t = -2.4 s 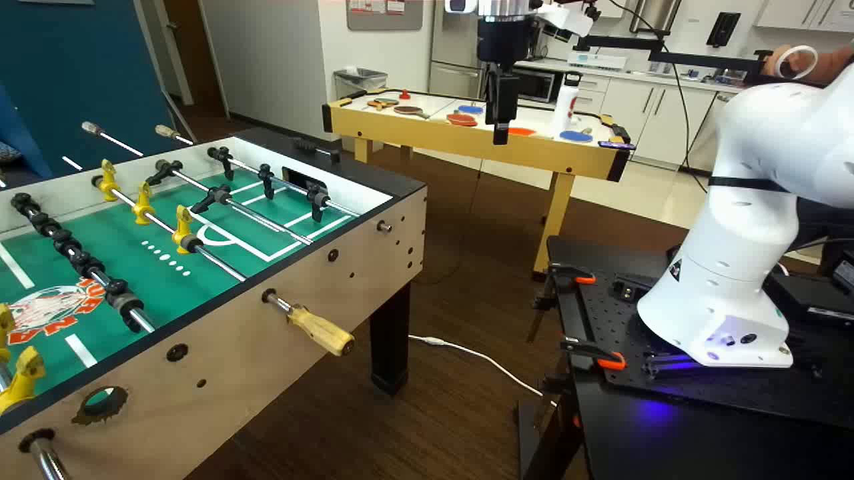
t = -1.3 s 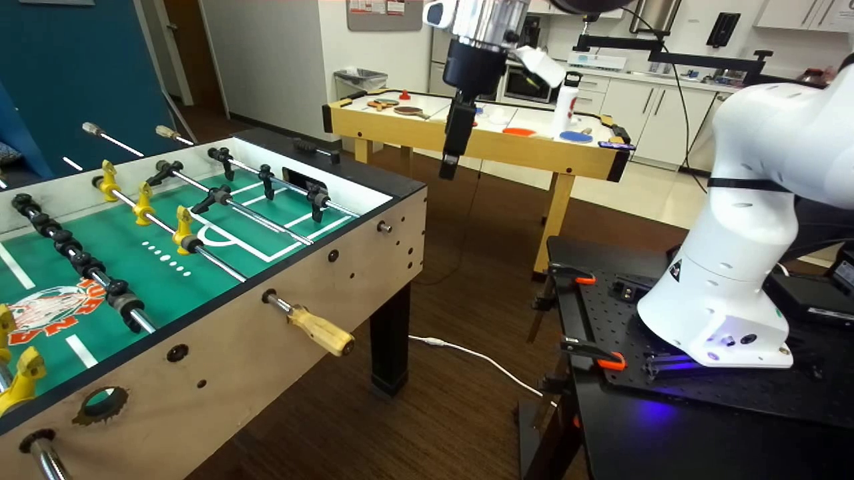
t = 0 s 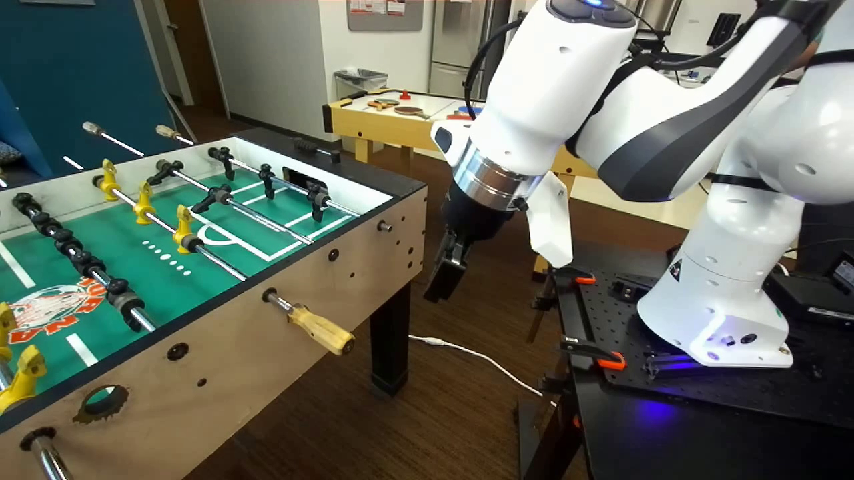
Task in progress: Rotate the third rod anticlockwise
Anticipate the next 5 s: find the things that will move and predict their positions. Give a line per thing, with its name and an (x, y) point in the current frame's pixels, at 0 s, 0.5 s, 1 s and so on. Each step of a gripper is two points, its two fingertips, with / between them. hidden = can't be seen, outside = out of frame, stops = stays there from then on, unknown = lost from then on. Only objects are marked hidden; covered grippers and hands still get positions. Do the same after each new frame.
gripper: (442, 252)/(429, 296) (444, 236)/(445, 290) (408, 271)/(425, 323) (406, 276)/(424, 328) (395, 286)/(417, 333) (362, 309)/(384, 344) (360, 309)/(382, 341) (367, 316)/(381, 348) (366, 322)/(375, 350) (348, 326)/(357, 355) (341, 322)/(349, 352)

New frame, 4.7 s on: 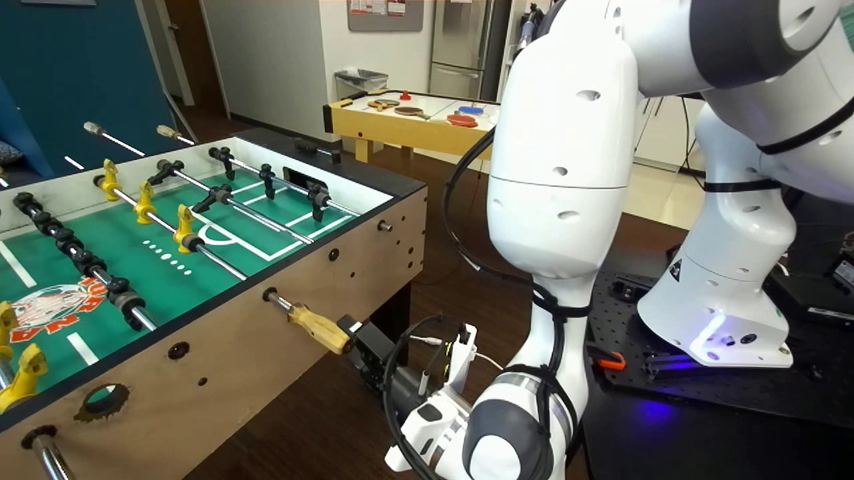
gripper: (343, 323)/(352, 352) (339, 322)/(347, 352) (333, 321)/(339, 343) (334, 327)/(338, 341) (332, 329)/(340, 339) (329, 329)/(343, 332) (325, 334)/(343, 328) (322, 342)/(341, 327) (321, 346)/(338, 328) stops

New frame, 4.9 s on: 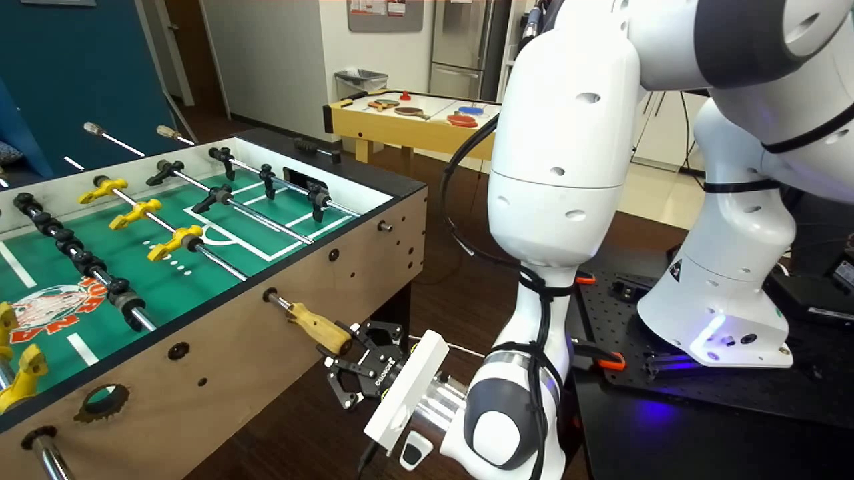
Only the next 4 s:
gripper: (322, 348)/(338, 327) (324, 349)/(335, 326) (325, 346)/(330, 323) (327, 343)/(326, 323) (330, 340)/(323, 324) (332, 337)/(321, 326) (350, 369)/(324, 351) (377, 406)/(340, 384) (370, 370)/(333, 336)

